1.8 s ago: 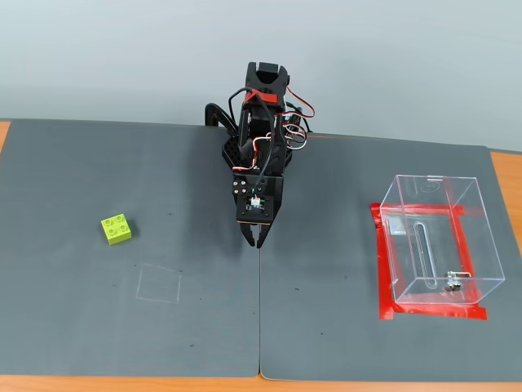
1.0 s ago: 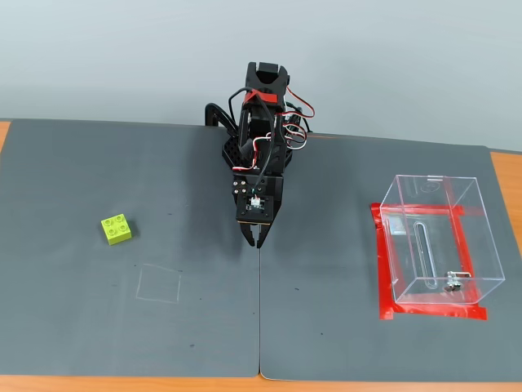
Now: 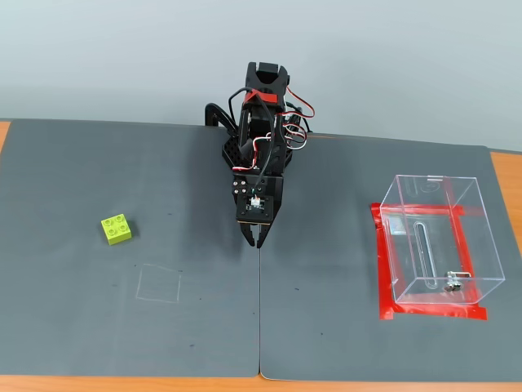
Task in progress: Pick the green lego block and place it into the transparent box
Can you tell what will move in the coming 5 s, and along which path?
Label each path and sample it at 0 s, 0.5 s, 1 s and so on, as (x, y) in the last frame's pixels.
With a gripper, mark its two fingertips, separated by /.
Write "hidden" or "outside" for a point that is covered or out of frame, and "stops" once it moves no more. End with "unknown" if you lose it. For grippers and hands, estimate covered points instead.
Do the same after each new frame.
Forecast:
gripper: (253, 247)/(253, 247) (253, 247)/(253, 247) (253, 247)/(253, 247) (254, 232)/(254, 232) (234, 227)/(234, 227) (181, 209)/(181, 209) (147, 194)/(147, 194) (116, 200)/(107, 188) (121, 214)/(111, 202) (119, 216)/(101, 192) (116, 228)/(96, 204)

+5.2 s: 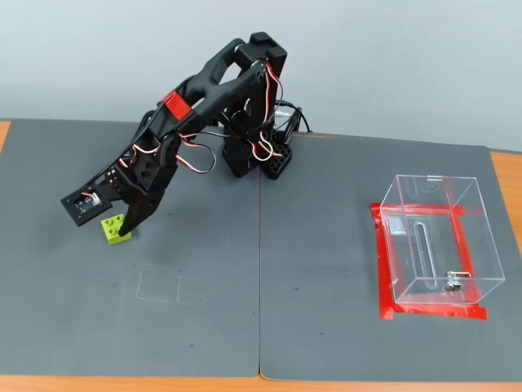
green lego block: (117, 229) (117, 229) (117, 229) (117, 229) (117, 229) (117, 232) (116, 237) (102, 233) (134, 240) (255, 255) (346, 238)
gripper: (115, 236)/(95, 212) (120, 240)/(101, 217) (127, 243)/(107, 220) (126, 244)/(107, 222) (126, 245)/(113, 229) (126, 245)/(114, 231) (126, 245)/(118, 235) (108, 240)/(99, 229) (137, 252)/(122, 243) (267, 263)/(248, 262) (373, 238)/(359, 244)

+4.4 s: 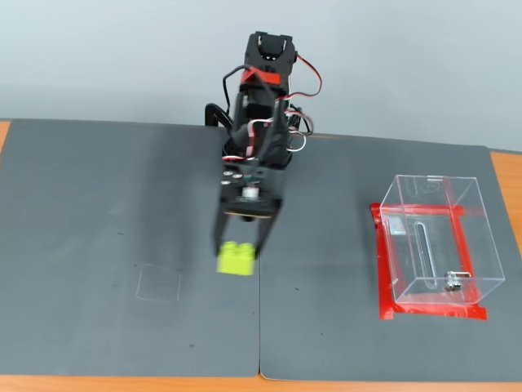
green lego block: (237, 259) (328, 241) (419, 223) (458, 217) (425, 246) (412, 258) stops
gripper: (245, 265)/(226, 262) (353, 246)/(338, 252) (432, 214)/(426, 224) (452, 212)/(450, 223) (456, 209)/(453, 224) (467, 204)/(464, 219) (465, 188)/(465, 188) (356, 210)/(355, 210) (288, 226)/(287, 226) (262, 240)/(262, 240) (255, 250)/(255, 250)

